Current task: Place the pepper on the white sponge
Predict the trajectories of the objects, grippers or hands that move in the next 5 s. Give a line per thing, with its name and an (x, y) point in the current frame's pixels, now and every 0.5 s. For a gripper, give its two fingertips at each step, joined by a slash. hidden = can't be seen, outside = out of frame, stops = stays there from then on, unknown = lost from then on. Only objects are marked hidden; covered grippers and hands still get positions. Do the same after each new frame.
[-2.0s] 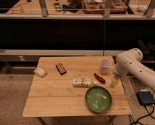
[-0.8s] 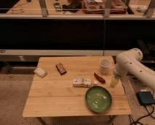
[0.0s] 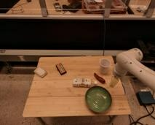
dark red chili pepper: (100, 78) (100, 78) (100, 78) (100, 78) (100, 78) (100, 78) (100, 78) (99, 79) (100, 71) (81, 69) (63, 67)
robot's right gripper: (116, 71)/(112, 86) (109, 69)/(106, 83) (108, 74)/(107, 79) (107, 73)/(106, 82) (106, 72)/(104, 83) (104, 73)/(102, 84) (103, 73)/(101, 84) (102, 78)/(101, 82) (102, 72)/(101, 75) (87, 64)/(87, 67) (67, 66)/(67, 70)

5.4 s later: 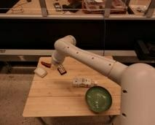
dark red chili pepper: (48, 65) (45, 62) (45, 62) (44, 63) (42, 64) (39, 66) (37, 69) (38, 68) (39, 67) (40, 68) (40, 68)
robot's right gripper: (53, 66)/(53, 70) (48, 63)/(48, 66) (48, 63)/(48, 66) (48, 63)/(47, 66) (45, 63)/(44, 66) (43, 67)/(42, 70) (41, 69)/(40, 72) (41, 68)/(40, 71) (42, 68)/(41, 70) (43, 68)/(43, 71) (43, 68)/(42, 72)

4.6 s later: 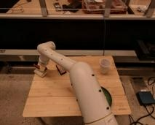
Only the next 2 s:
dark red chili pepper: (40, 68) (40, 68) (40, 70) (39, 73) (38, 74)
robot's right gripper: (43, 68)/(43, 71) (43, 67)/(42, 73) (43, 66)/(41, 75) (43, 66)/(41, 75) (46, 63)/(43, 72)

